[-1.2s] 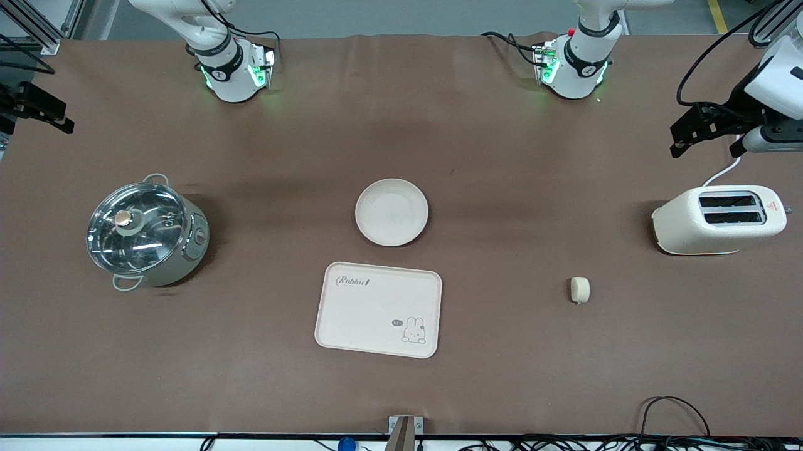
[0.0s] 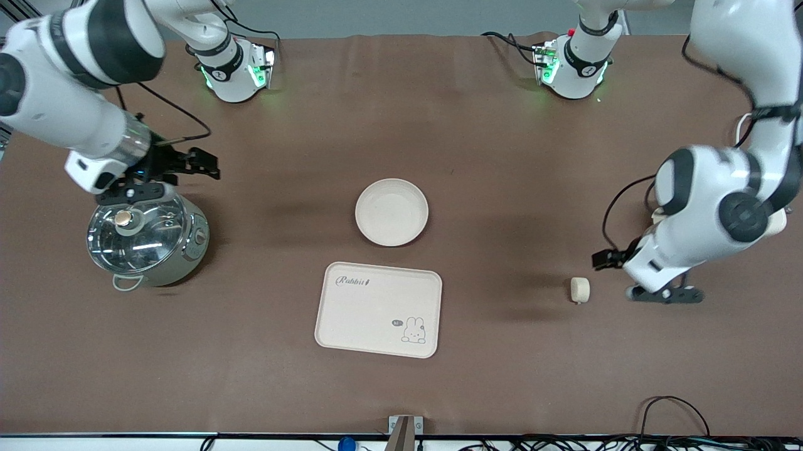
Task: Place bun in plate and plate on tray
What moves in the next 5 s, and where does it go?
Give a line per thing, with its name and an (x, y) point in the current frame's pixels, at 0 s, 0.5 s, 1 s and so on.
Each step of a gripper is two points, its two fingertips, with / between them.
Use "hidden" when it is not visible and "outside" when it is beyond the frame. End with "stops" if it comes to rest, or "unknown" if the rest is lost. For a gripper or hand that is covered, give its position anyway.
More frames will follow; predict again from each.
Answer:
small white bun: (580, 289) (580, 289) (574, 291) (562, 293) hidden hidden hidden hidden (400, 237) (382, 264) (377, 303)
round cream plate: (391, 212) (391, 212) (391, 212) (391, 212) (391, 212) (391, 212) (391, 212) (391, 212) (395, 216) (379, 241) (375, 278)
robot's left gripper: (596, 268)/(636, 270) (569, 295)/(602, 296) (564, 293)/(580, 294) (540, 285)/(544, 285) (440, 238)/(443, 238) (395, 226)/(405, 223) (386, 234)/(415, 223) (386, 234)/(415, 223) (443, 261)/(478, 256) (578, 277)/(622, 274) (649, 214)/(700, 213)
robot's right gripper: (180, 182)/(219, 176) (233, 192)/(269, 188) (266, 194)/(299, 192) (293, 184)/(325, 182) (325, 174)/(355, 175) (341, 187)/(366, 190) (350, 194)/(373, 198) (358, 203)/(371, 206) (364, 207)/(366, 207) (345, 231)/(347, 231) (348, 272)/(350, 273)

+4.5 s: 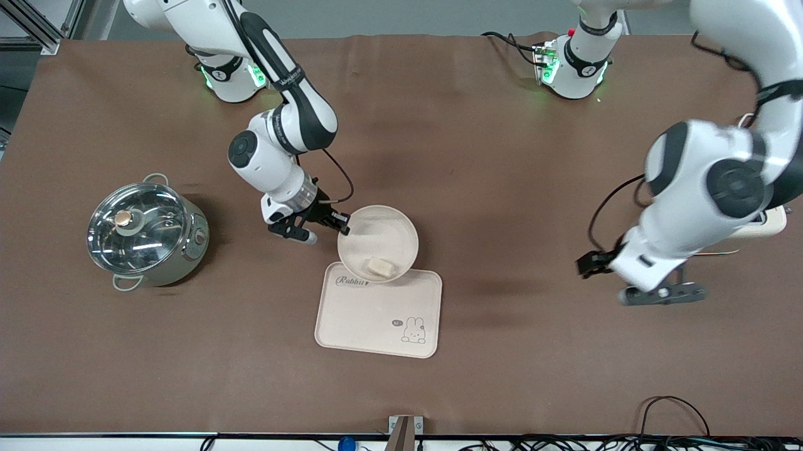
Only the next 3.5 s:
small white bun: (380, 267) (376, 306) (374, 331) stops
round cream plate: (378, 243) (375, 281) (373, 304) stops
robot's left gripper: (587, 274)/(631, 271) (653, 208)/(705, 207) (678, 174)/(733, 174) stops
robot's right gripper: (345, 233)/(347, 234) (347, 276)/(349, 277) (343, 291)/(344, 291) (337, 286)/(352, 293) (314, 267)/(339, 279) (183, 230)/(215, 236) (71, 154)/(119, 159) (29, 138)/(80, 143)

